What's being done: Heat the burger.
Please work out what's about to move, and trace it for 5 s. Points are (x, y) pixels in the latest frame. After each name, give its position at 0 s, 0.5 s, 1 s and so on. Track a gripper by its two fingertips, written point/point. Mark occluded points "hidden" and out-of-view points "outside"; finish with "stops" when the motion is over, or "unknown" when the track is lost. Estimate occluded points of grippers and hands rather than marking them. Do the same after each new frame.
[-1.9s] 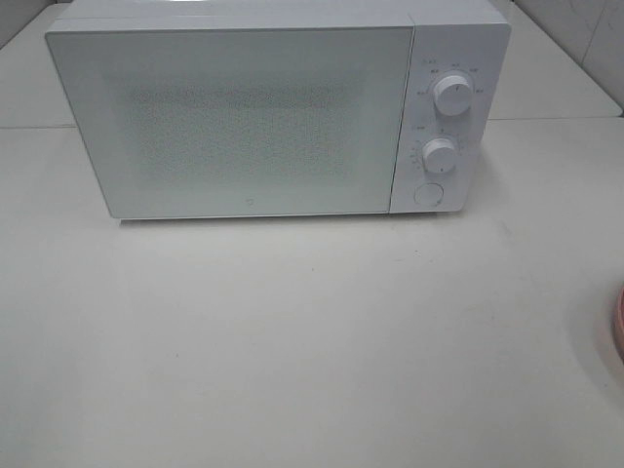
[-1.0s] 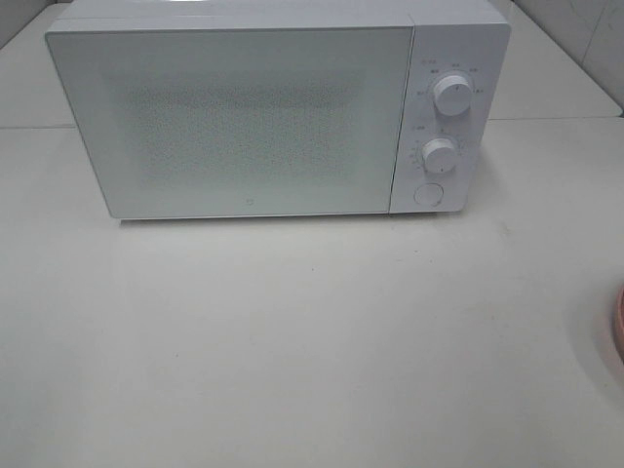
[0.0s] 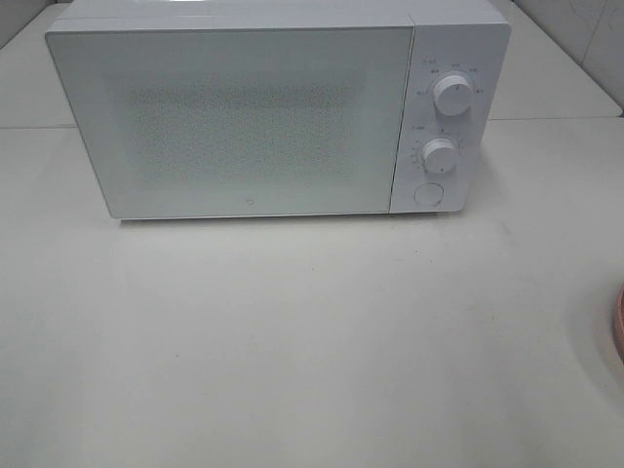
black robot gripper: outside outside outside (609, 185)/(619, 185) (581, 190)/(590, 190) (550, 194)/(560, 194) (514, 199)/(524, 199) (497, 199)/(504, 201) (496, 193)/(499, 201) (489, 196)/(490, 204) (475, 202)/(477, 210)

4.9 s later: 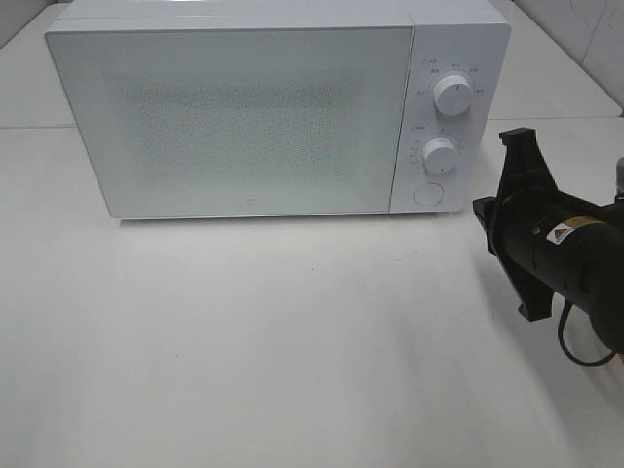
white microwave door: (244, 125) (244, 125) (244, 125) (244, 125) (244, 125) (232, 138) (203, 170) (174, 203) (154, 211) stops
black robot gripper: (479, 203)/(481, 211) (460, 199)/(462, 207) (441, 196)/(442, 203) (426, 193)/(427, 200) (427, 192)/(428, 199) (426, 192)/(427, 199) (425, 191)/(426, 198) (423, 191)/(424, 198) (426, 190)/(427, 197) (433, 200)/(435, 207) (445, 210)/(449, 217)

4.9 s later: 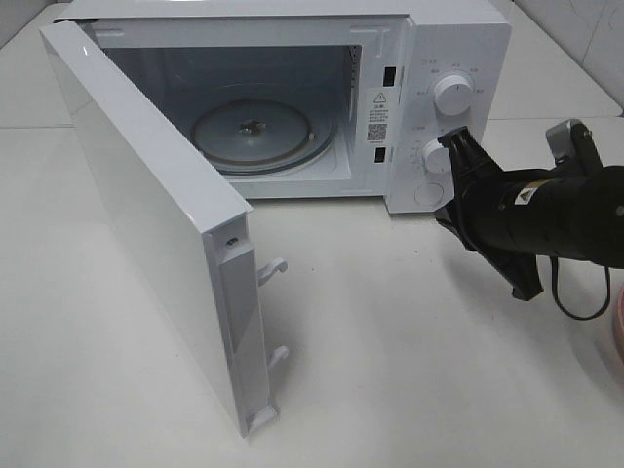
black robot gripper: (438, 211)/(441, 217) (473, 208)/(481, 215) (508, 206)/(520, 212) (550, 219)/(560, 228) (596, 244)/(600, 256) (622, 268)/(622, 291) (622, 289)/(622, 328) (622, 297)/(620, 336) (622, 304)/(616, 343) (622, 310)/(617, 339) (622, 312)/(622, 327)

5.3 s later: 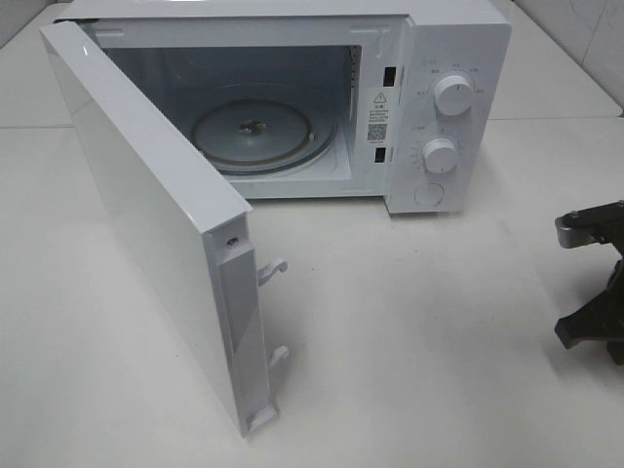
pink plate: hidden hidden hidden hidden hidden (622, 275) (622, 281) (573, 294) (516, 306) (485, 299) (459, 277)
burger with lettuce: hidden hidden hidden hidden hidden hidden (622, 237) (566, 248) (503, 258) (459, 254) (427, 234)
black robot gripper: (622, 312)/(622, 324) (622, 320)/(622, 331) (622, 304)/(622, 315) (622, 288)/(622, 299) (622, 297)/(622, 309) (622, 302)/(622, 314) (600, 310)/(597, 322) (571, 328)/(568, 339) (542, 339)/(541, 352) (520, 332)/(519, 344) (497, 302)/(497, 315)

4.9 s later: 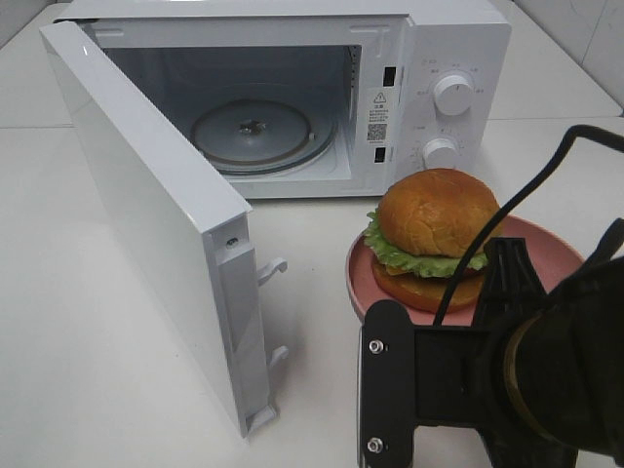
pink plate: (466, 283) (431, 254) (404, 234) (370, 213) (336, 192) (312, 188) (293, 176) (282, 174) (263, 164) (251, 150) (244, 135)
burger with lettuce: (434, 240) (398, 213) (385, 197) (349, 172) (313, 147) (289, 146) (271, 136) (259, 137) (236, 129) (227, 116) (222, 104)
black robot gripper: (502, 309)/(502, 322) (478, 273)/(479, 286) (461, 244)/(463, 256) (435, 222)/(437, 234) (408, 199)/(411, 211) (379, 191)/(382, 203) (355, 177)/(358, 189) (340, 175)/(343, 187) (315, 165)/(318, 176) (297, 151)/(300, 162) (284, 137)/(286, 149)

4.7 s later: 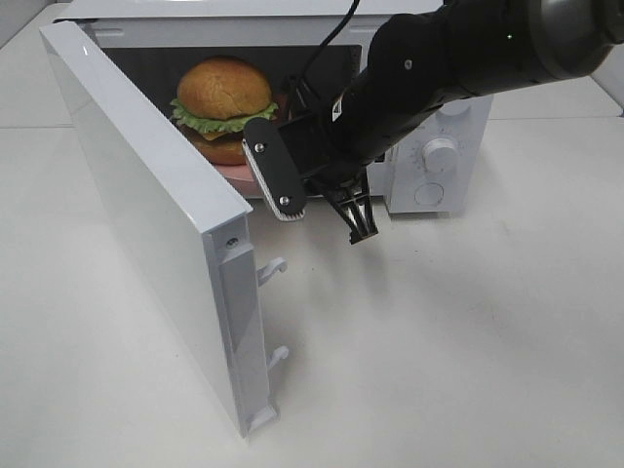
pink plate: (248, 144) (242, 128) (242, 117) (251, 113) (260, 120) (266, 117) stops
burger with lettuce: (224, 111) (221, 99) (222, 90) (231, 85) (239, 90) (247, 90) stops
black robot gripper: (292, 145)/(294, 157) (279, 132)/(281, 143) (270, 123)/(272, 134) (267, 121)/(268, 132) (272, 129)/(273, 140) (275, 127)/(276, 137) (275, 113)/(276, 148) (282, 106)/(282, 154) (301, 114)/(300, 169) (333, 126)/(327, 187) (374, 136)/(358, 205)

